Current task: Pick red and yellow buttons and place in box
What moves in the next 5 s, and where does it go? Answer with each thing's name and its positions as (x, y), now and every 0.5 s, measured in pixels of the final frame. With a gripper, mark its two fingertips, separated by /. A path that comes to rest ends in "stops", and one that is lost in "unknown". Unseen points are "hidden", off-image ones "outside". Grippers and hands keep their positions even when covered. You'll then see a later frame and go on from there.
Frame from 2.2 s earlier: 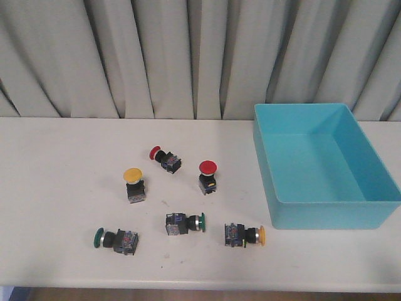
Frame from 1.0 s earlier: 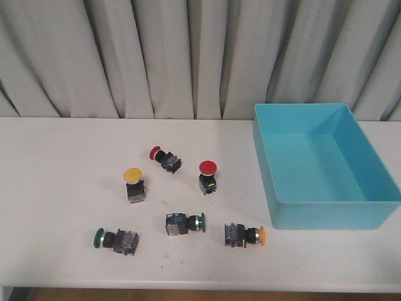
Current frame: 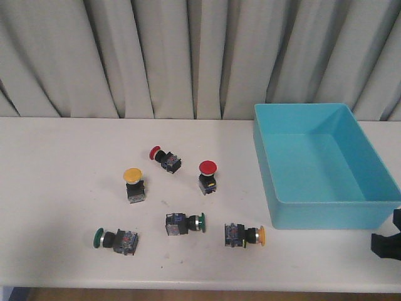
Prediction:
red push button: (207, 177) (207, 177) (207, 177) (207, 177) (207, 177) (207, 177) (206, 177) (194, 159) (163, 137) (132, 181) (168, 202)
robot's left gripper: outside outside (11, 187)/(41, 202) (128, 160)/(147, 180) (195, 153)/(209, 171) (207, 161)/(220, 177) (209, 168)/(218, 179) (209, 150)/(218, 159) (165, 113)/(177, 123) (118, 179)/(131, 193) (188, 194)/(194, 215)
robot's right gripper: outside (388, 231)/outside (386, 232)/outside (386, 232)/outside (386, 232)/outside (386, 232)/outside (386, 232)/outside (386, 232)/outside (386, 233)/outside (385, 238)/outside (325, 245)/(350, 225)

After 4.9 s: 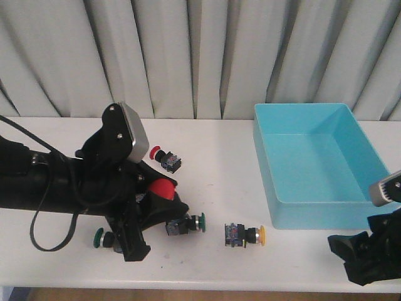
red push button: (163, 198) (189, 215) (209, 228) (209, 227) (218, 222) (260, 198) (303, 174) (325, 166) (318, 184) stops
robot's left gripper: (172, 189)/(180, 209) (212, 208)/(212, 234) (217, 219)/(215, 248) (218, 219)/(216, 247) (217, 210)/(214, 253) (178, 186)/(184, 224) (165, 181)/(174, 216) (165, 181)/(174, 216) (165, 182)/(174, 217) (150, 179)/(165, 208) (80, 186)/(107, 205)
robot's right gripper: (340, 243)/(369, 228) (272, 260)/(283, 228) (216, 259)/(220, 222) (210, 253)/(213, 224) (210, 253)/(213, 226) (258, 219)/(267, 197) (339, 172)/(357, 168) (315, 188)/(330, 186) (310, 193)/(329, 191) (314, 154)/(336, 150) (300, 189)/(322, 177)

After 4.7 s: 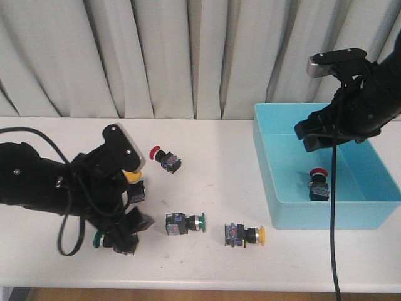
yellow push button: (134, 186) (134, 186) (134, 186) (134, 186) (134, 186) (132, 181) (116, 148) (147, 172) (193, 213) (194, 216) (194, 217)
robot's left gripper: (126, 193)/(144, 220) (85, 191)/(113, 207) (122, 164)/(148, 175) (121, 166)/(145, 172) (126, 182)/(148, 186) (128, 183)/(144, 186) (107, 134)/(125, 143) (149, 190)/(160, 206) (200, 203)/(197, 231) (202, 208)/(196, 238) (202, 208)/(196, 238)
robot's right gripper: (307, 147)/(328, 141) (307, 220)/(329, 205) (311, 234)/(333, 219) (311, 232)/(332, 216) (310, 228)/(330, 213) (310, 228)/(330, 213) (309, 228)/(330, 213) (309, 229)/(329, 213) (261, 255)/(274, 216) (218, 240)/(222, 200) (207, 241)/(207, 207)

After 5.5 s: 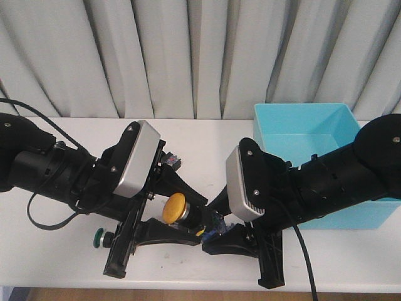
red push button: hidden hidden hidden (318, 184) (320, 185) (326, 186) stops
yellow push button: (194, 218) (227, 206) (299, 168) (321, 147) (305, 167) (302, 173) stops
robot's left gripper: (202, 209)/(196, 239) (197, 189)/(194, 230) (172, 188)/(175, 224) (172, 189)/(175, 224) (172, 189)/(175, 224) (165, 194)/(169, 228) (77, 173)/(101, 197) outside/(34, 203) (8, 189)/(30, 193) (19, 191)/(19, 191) outside
robot's right gripper: (207, 245)/(206, 219) (223, 241)/(224, 216) (327, 180)/(345, 171) (313, 161)/(330, 158) (297, 181)/(311, 179) (301, 166)/(318, 163) (342, 160)/(365, 157) (392, 219)/outside outside outside outside

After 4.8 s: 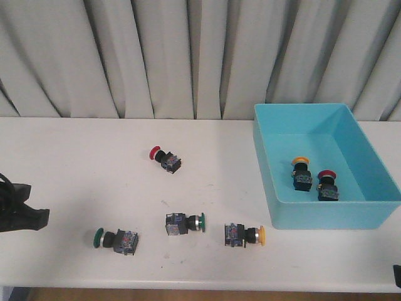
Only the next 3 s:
robot's left gripper: (19, 192)/(19, 192) outside outside outside stops

